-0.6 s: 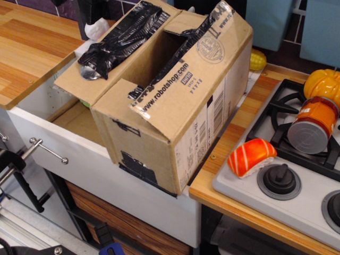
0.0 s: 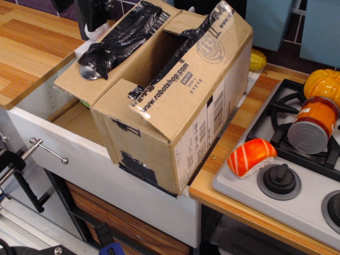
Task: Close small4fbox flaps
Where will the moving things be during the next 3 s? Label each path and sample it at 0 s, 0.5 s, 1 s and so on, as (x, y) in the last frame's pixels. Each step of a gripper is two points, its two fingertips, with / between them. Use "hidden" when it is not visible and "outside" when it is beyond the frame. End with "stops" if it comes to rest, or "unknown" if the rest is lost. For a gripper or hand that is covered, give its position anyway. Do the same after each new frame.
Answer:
cardboard box: (166, 96) (166, 96) (166, 96) (166, 96) (169, 98) (172, 100) (173, 101)
black robot gripper: (63, 12)/(91, 31) (64, 24)/(92, 37) (66, 37)/(92, 43) (72, 47)/(97, 48) (93, 50)/(122, 50) (115, 53)/(146, 53) (126, 67)/(161, 71)

